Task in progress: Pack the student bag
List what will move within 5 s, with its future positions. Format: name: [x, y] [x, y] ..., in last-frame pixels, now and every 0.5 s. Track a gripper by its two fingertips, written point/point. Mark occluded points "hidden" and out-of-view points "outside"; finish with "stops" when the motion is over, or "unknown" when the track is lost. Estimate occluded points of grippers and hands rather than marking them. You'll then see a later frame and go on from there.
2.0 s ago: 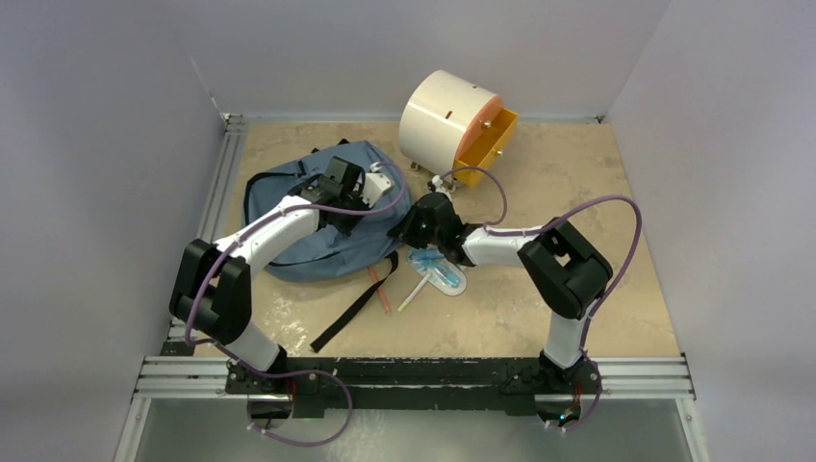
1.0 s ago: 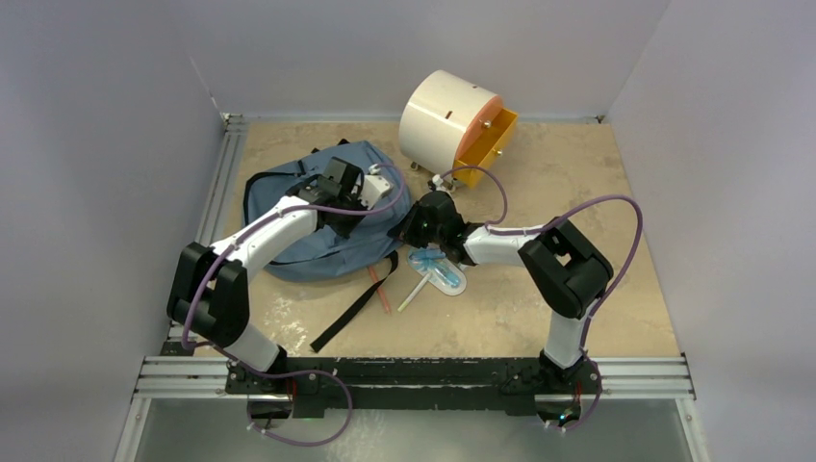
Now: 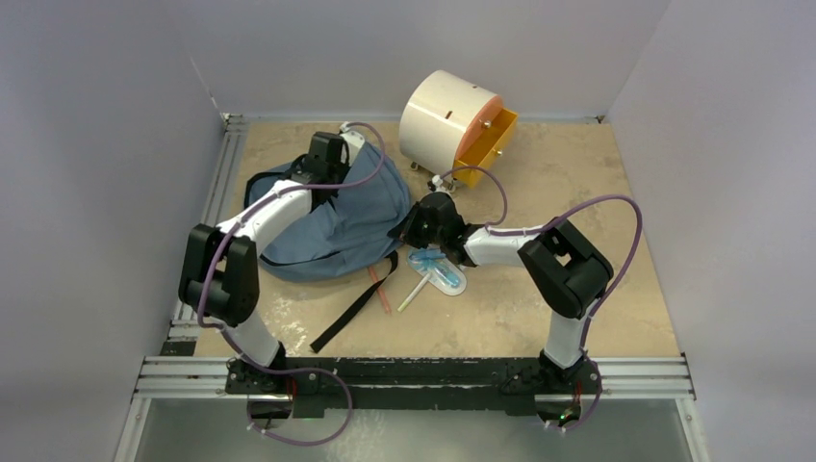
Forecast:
robot's left gripper: [326, 179]/[328, 180] [308, 150]/[310, 151] [305, 145]/[318, 150] [303, 148]/[329, 146] [301, 194]/[326, 187] [301, 214]/[324, 205] [306, 223]/[321, 215] [305, 219]/[322, 208] [312, 211]/[325, 203] [317, 220]/[318, 219] [319, 226]/[320, 225]
robot's right gripper: [390, 234]/[390, 234] [391, 234]/[391, 234] [391, 232]/[391, 232] [391, 223]/[400, 224] [413, 199]/[438, 203] [411, 191]/[442, 193] [398, 198]/[425, 196] [388, 203]/[412, 200] [388, 205]/[412, 201] [372, 193]/[397, 188] [332, 216]/[358, 201]

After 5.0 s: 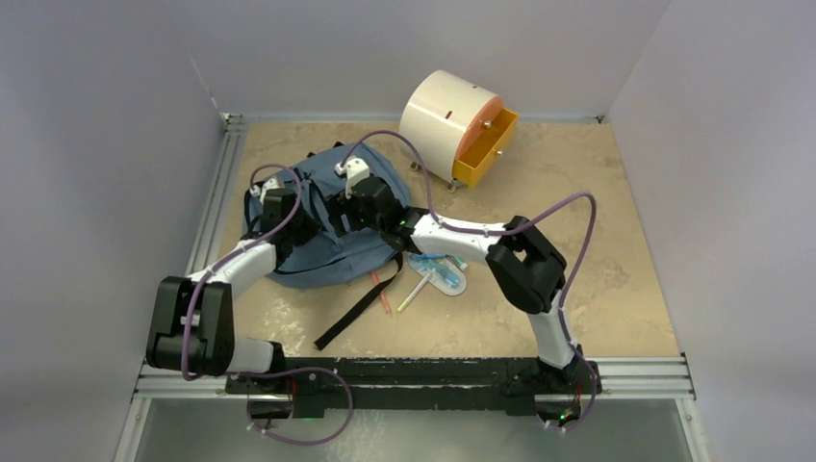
robot's left gripper: [319, 227]/[320, 226] [320, 232]/[321, 231] [320, 233]/[322, 232] [320, 234]/[321, 233] [324, 234]/[325, 233] [330, 223]/[331, 222] [324, 208]/[334, 202] [355, 247]/[365, 243] [372, 278]/[381, 275] stops
robot's right gripper: [331, 217]/[357, 202] [328, 218]/[352, 198] [329, 213]/[348, 196] [341, 205]/[342, 204] [342, 202]/[342, 202] [341, 173]/[341, 173] [335, 160]/[335, 160] [337, 165]/[337, 165] [338, 173]/[338, 173] stops

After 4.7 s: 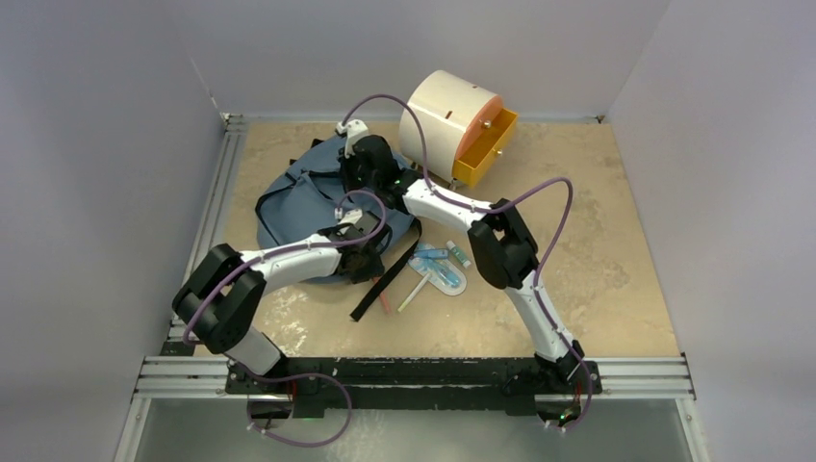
orange pen: [380, 290] [379, 290] [372, 291] [348, 264] [322, 201] [322, 199] [322, 199] [325, 193] [330, 192] stops
robot's left gripper: [368, 276]/[378, 273] [377, 279]/[379, 278] [369, 276]/[372, 276] [350, 252]/[353, 252] [316, 185]/[318, 184] [310, 182]/[311, 180] [308, 192]/[309, 190] [311, 189]/[311, 186] [311, 186]/[311, 184] [330, 185]/[331, 182] [330, 192]/[338, 176]

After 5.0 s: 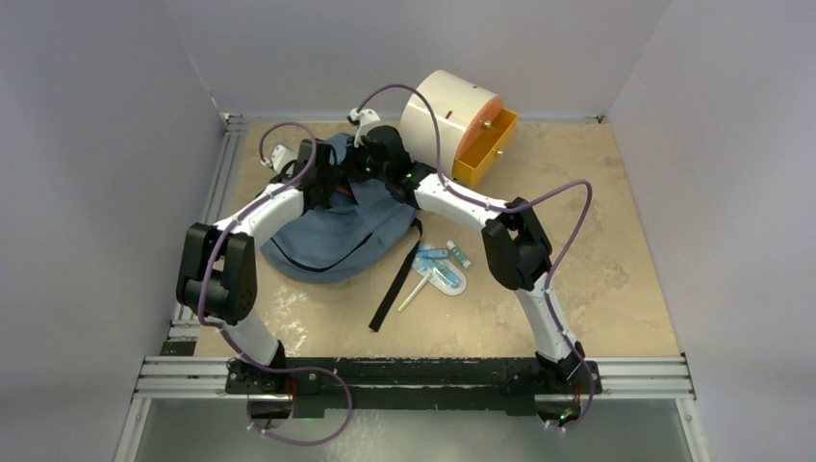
white and yellow marker: [414, 292] [414, 292] [414, 292] [414, 292] [414, 292] hidden hidden [416, 288] [374, 254] [337, 219] [334, 206]
robot's left gripper: [330, 192]/[338, 176] [315, 180]/[326, 165] [346, 241]/[359, 237] [390, 282]/[403, 289] [411, 285]/[423, 295] [410, 281]/[421, 292] [412, 287]/[420, 295] [408, 291]/[412, 294] [367, 256]/[371, 257] [334, 212]/[337, 210] [336, 206]/[338, 204]

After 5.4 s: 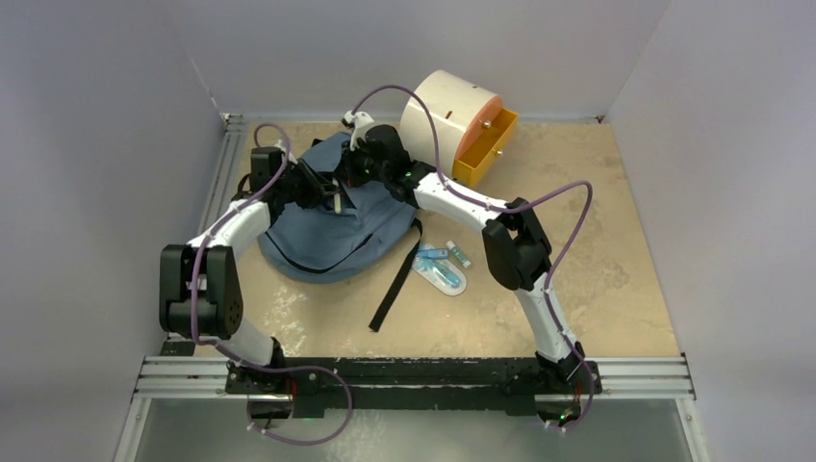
white and yellow marker: [337, 195] hidden hidden hidden hidden hidden hidden hidden [345, 177] stops
robot's left gripper: [337, 192]/[339, 189] [333, 187]/[335, 184] [345, 185]/[348, 179] [333, 183]/[337, 175] [335, 221]/[342, 216] [377, 264]/[385, 263] [409, 253]/[422, 259] [429, 247]/[440, 256] [449, 252]/[460, 263] [451, 253]/[463, 257] [452, 252]/[468, 254]

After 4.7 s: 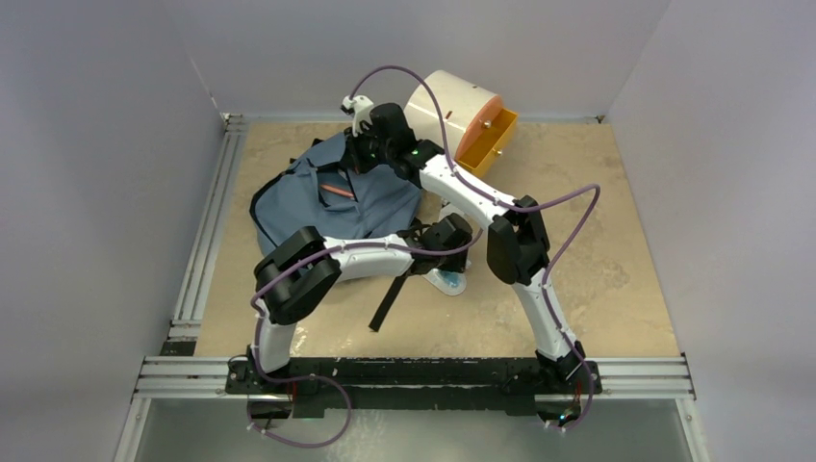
green and white glue stick: [458, 254] hidden hidden hidden hidden [472, 263] [411, 270] [351, 219] [341, 201] [344, 189] [345, 185]
robot's left gripper: [450, 258]/[464, 261] [452, 251]/[469, 252] [452, 251]/[470, 253] [456, 252]/[466, 254] [464, 258]/[471, 260] [470, 268]/[475, 271] [410, 276]/[417, 277] [343, 211]/[349, 209] [342, 201]/[347, 198] [343, 187]/[347, 184] [345, 179]/[350, 174]

